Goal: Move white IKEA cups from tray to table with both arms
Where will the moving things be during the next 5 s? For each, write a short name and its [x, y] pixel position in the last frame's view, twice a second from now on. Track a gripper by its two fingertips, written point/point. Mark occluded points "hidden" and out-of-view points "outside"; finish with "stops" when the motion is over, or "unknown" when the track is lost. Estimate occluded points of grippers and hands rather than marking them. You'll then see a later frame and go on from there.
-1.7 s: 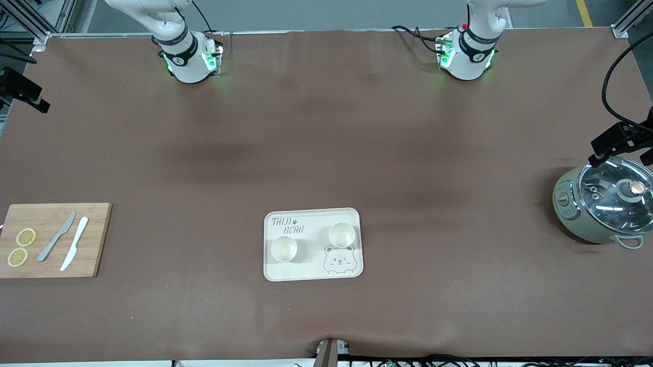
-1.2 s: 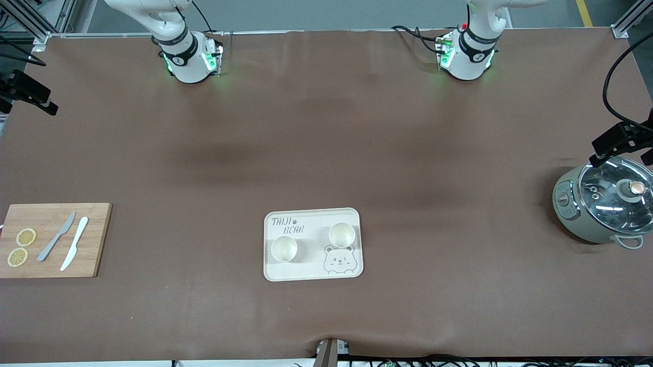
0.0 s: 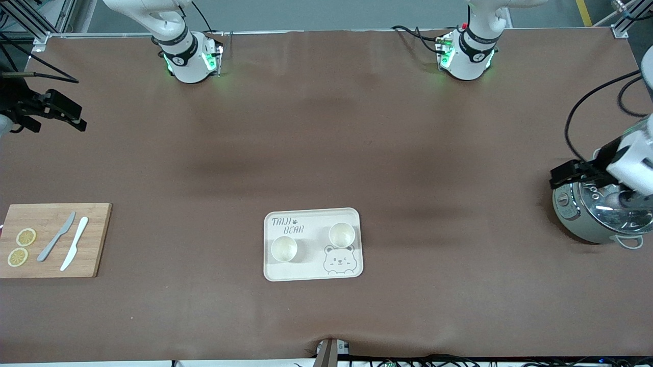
white cup: [284, 249] [284, 249] [284, 249] [284, 249] [284, 249] [284, 249] [284, 249] [284, 249] [285, 247] [279, 246] [235, 238]
white cup: [342, 234] [342, 234] [342, 234] [342, 234] [342, 234] [342, 234] [342, 234] [342, 235] [344, 238] [360, 246] [403, 255]
robot's left gripper: [555, 185]/[596, 184] [502, 210]/[538, 210] [462, 237]/[495, 231] [416, 254]/[443, 244] [371, 253]/[397, 243] [351, 246]/[377, 237] [338, 237]/[365, 230] [341, 235]/[358, 231] [352, 237]/[353, 237] [369, 248]/[370, 248] [414, 261]/[415, 261]
robot's right gripper: [42, 129]/[84, 128] [100, 152]/[137, 155] [190, 205]/[223, 212] [230, 230]/[260, 237] [240, 239]/[268, 245] [256, 242]/[283, 247] [265, 243]/[291, 248] [269, 245]/[289, 249] [278, 247]/[282, 248] [279, 248]/[280, 248] [269, 237]/[270, 237]

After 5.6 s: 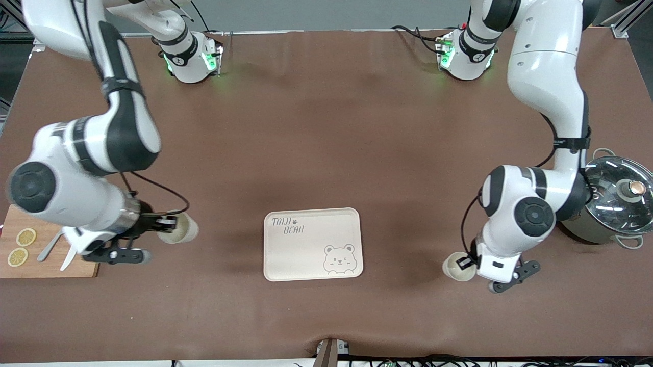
white cup: [179, 228] [153, 236] [127, 244] [140, 252] [147, 258] stops
white cup: [459, 266] [489, 267] [519, 267] stops
robot's left gripper: [467, 263]/[468, 262] [509, 263]/[510, 263] [529, 265]/[530, 265] [525, 265]/[528, 264] [516, 272]/[539, 264] [534, 276]/[564, 266] [545, 252]/[581, 246] [552, 214]/[590, 209] [558, 177]/[599, 174] [559, 147]/[600, 144] [570, 137]/[613, 134]
robot's right gripper: [171, 228]/[172, 229] [109, 233]/[110, 233] [120, 249]/[121, 248] [135, 259]/[136, 259] [140, 262]/[141, 262] [141, 265]/[142, 264] [133, 266]/[151, 262] [126, 267]/[153, 261] [123, 255]/[150, 249] [73, 216]/[106, 211] [4, 147]/[48, 144]

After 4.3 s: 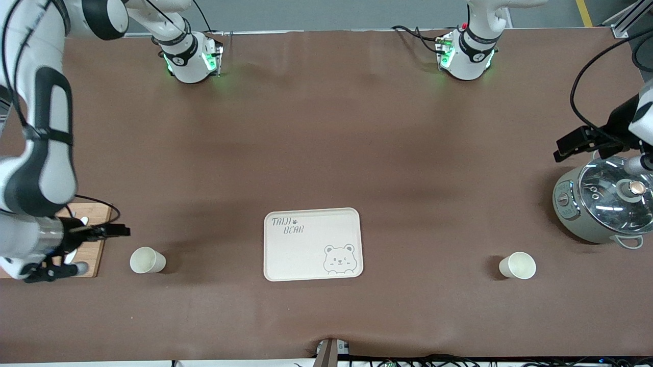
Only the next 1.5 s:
robot's left gripper: [557, 160]/[598, 157] [567, 138]/[610, 135] [574, 137]/[617, 134] [578, 136]/[622, 133]
robot's right gripper: [100, 238]/[130, 233] [26, 173]/[66, 168] [8, 142]/[51, 140] [9, 144]/[53, 142]

